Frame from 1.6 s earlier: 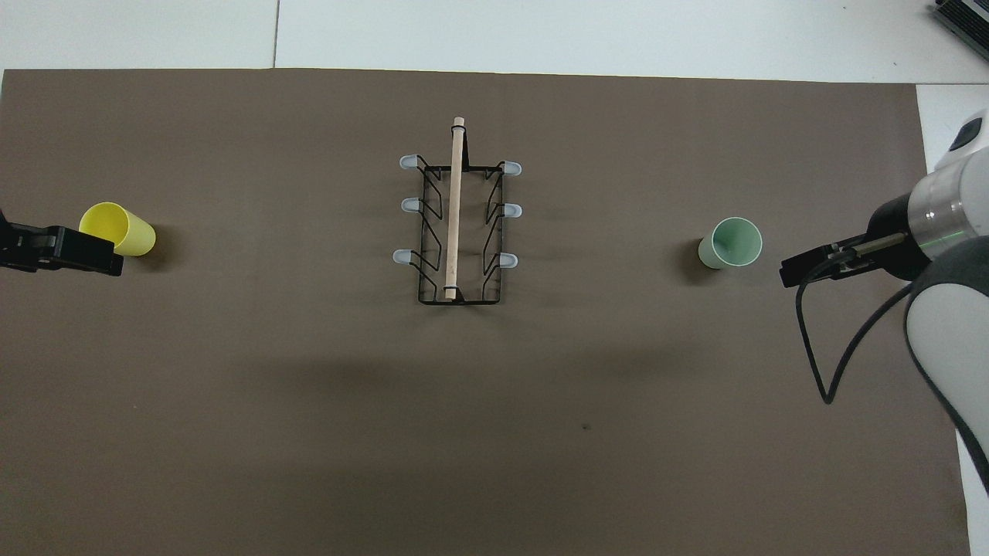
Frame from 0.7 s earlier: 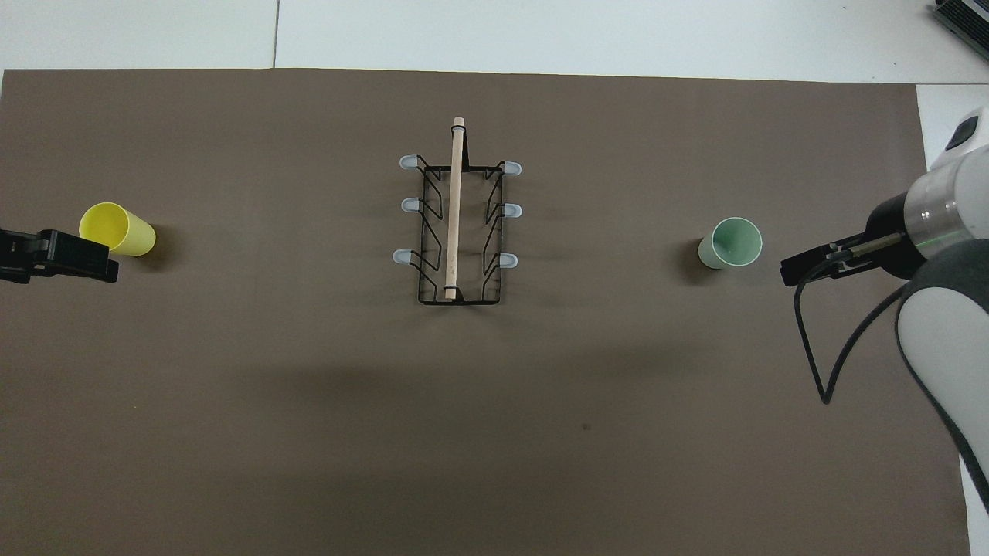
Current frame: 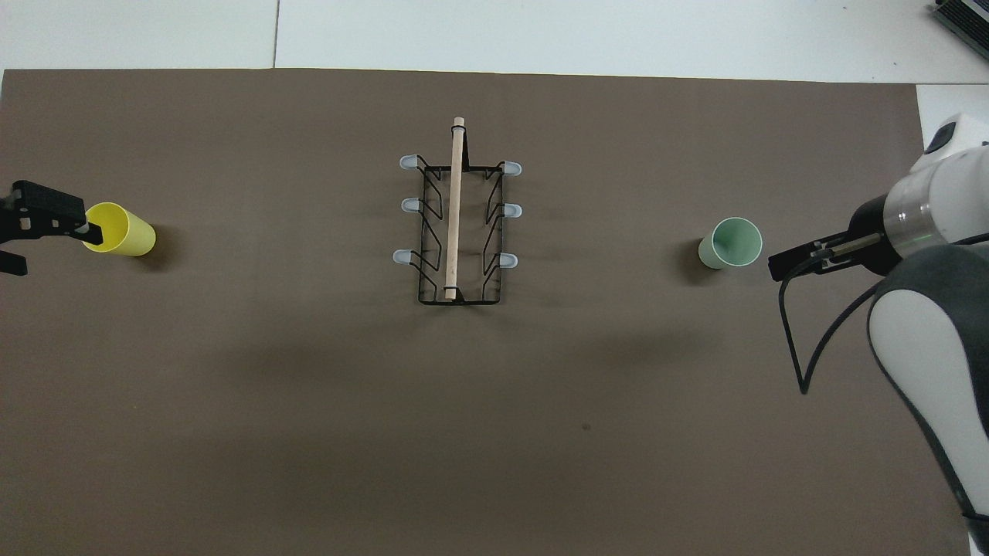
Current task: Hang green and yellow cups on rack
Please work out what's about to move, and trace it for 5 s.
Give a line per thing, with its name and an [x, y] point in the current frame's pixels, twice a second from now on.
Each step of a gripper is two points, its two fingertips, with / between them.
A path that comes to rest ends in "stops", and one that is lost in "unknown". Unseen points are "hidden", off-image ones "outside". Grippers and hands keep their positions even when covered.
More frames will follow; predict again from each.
yellow cup: [117, 230] [117, 230] [117, 230] [117, 230] [117, 230] [117, 230] [119, 228] [126, 221] [133, 200] [144, 177] [182, 178]
robot's left gripper: [93, 236]/[22, 266] [83, 189]/[32, 237] [94, 190]/[57, 241] [60, 178]/[44, 235] [56, 188]/[56, 243] [68, 211]/[76, 264] [111, 219]/[132, 267] [126, 207]/[151, 251] [146, 192]/[166, 224] [134, 154]/[146, 195] [160, 150]/[156, 194]
robot's right gripper: [855, 252]/[784, 269] [824, 247]/[760, 264] [810, 223]/[764, 266] [777, 221]/[751, 275] [757, 217]/[763, 276] [731, 218]/[748, 270] [729, 221]/[748, 274] [742, 220]/[763, 273] [736, 209]/[763, 261] [726, 207]/[754, 258] [706, 218]/[731, 267]

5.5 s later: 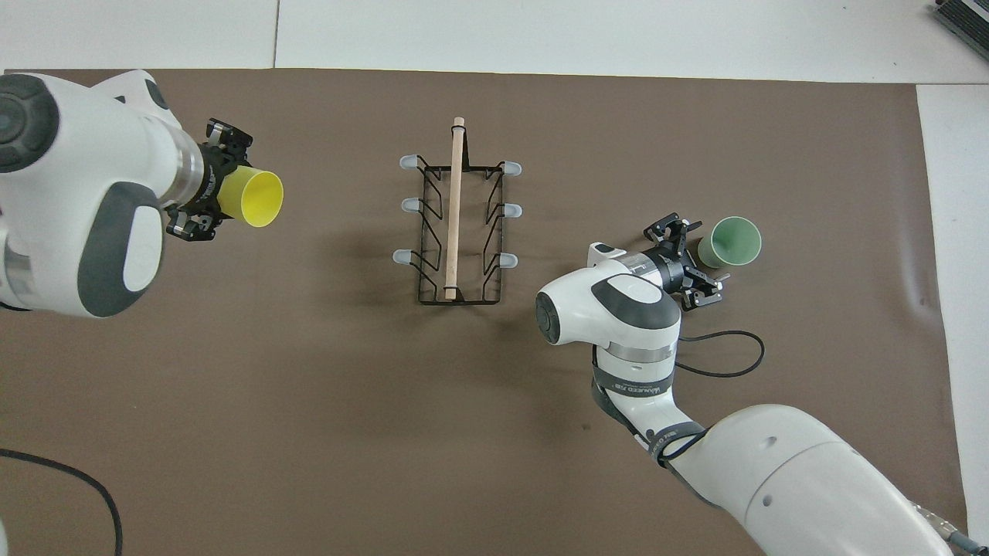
yellow cup: [250, 196] [312, 210] [354, 243] [368, 251] [393, 258] [411, 262] stops
green cup: [731, 244] [731, 244] [738, 241] [744, 246] [751, 250] hidden [697, 261] [672, 250] [677, 234] [649, 233] [589, 238]
robot's left gripper: [249, 168]/[232, 211] [306, 186]/[282, 224] [363, 217]/[332, 250] [388, 225]/[353, 254] [406, 226]/[367, 256] [415, 201]/[363, 241] [358, 167]/[296, 200] [256, 163]/[183, 181] [142, 182]/[61, 182] [109, 243]/[30, 229] [107, 264]/[29, 250]
robot's right gripper: [703, 223]/[728, 271] [718, 217]/[745, 262] [723, 220]/[749, 262] [735, 224]/[752, 256] [742, 240]/[746, 277] [729, 247]/[722, 287] [686, 250]/[673, 291] [652, 240]/[641, 283] [658, 214]/[649, 260] [631, 206]/[618, 253] [562, 198]/[542, 242]

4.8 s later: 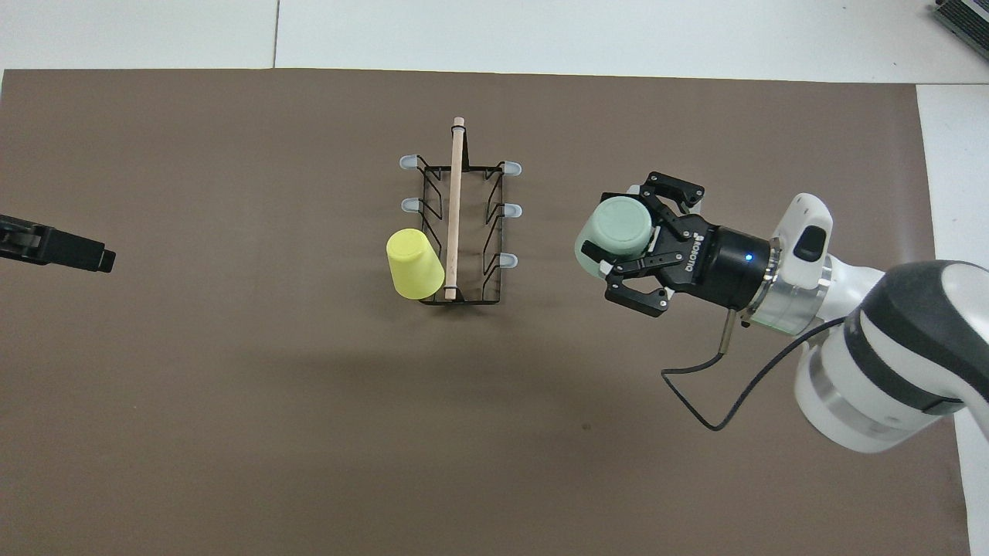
green cup: [613, 235] [539, 246] [520, 253] [511, 258] [505, 264] stops
robot's right gripper: [598, 197]/[580, 243] [529, 209]/[507, 251] [504, 220]/[483, 261] [496, 225]/[476, 263] [493, 233]/[474, 270] [491, 235]/[473, 272] [501, 217]/[473, 274] [525, 179]/[503, 249] [593, 198]/[584, 275] [671, 245]/[656, 312] [763, 271]/[717, 315]

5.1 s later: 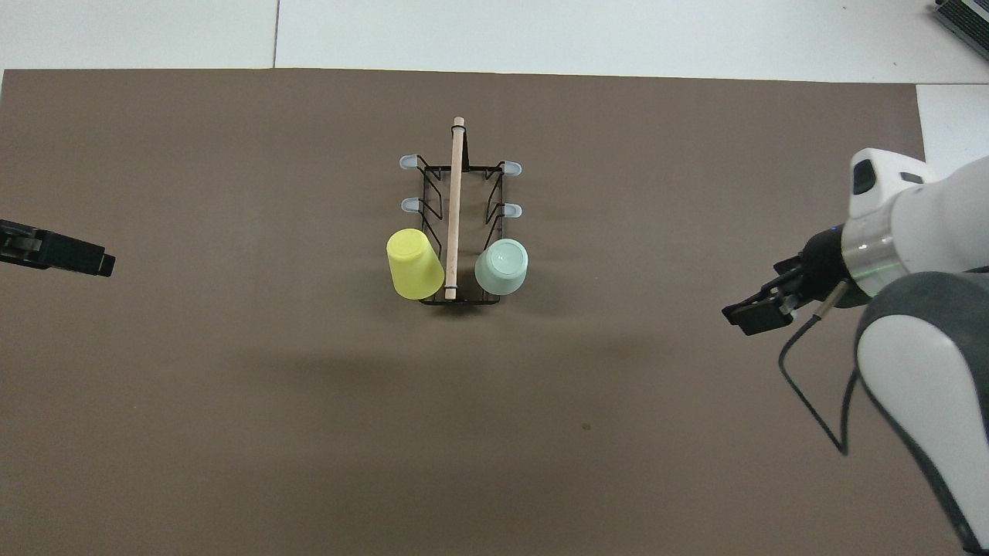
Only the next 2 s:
robot's left gripper: [104, 265]/[25, 251] [118, 263]/[38, 247] [96, 255]/[11, 239] [87, 257]/[2, 242] [89, 257]/[3, 246]
robot's right gripper: [780, 272]/[732, 314] [839, 284]/[775, 307] [831, 275]/[764, 295] [825, 263]/[759, 283] [811, 265]/[747, 286]

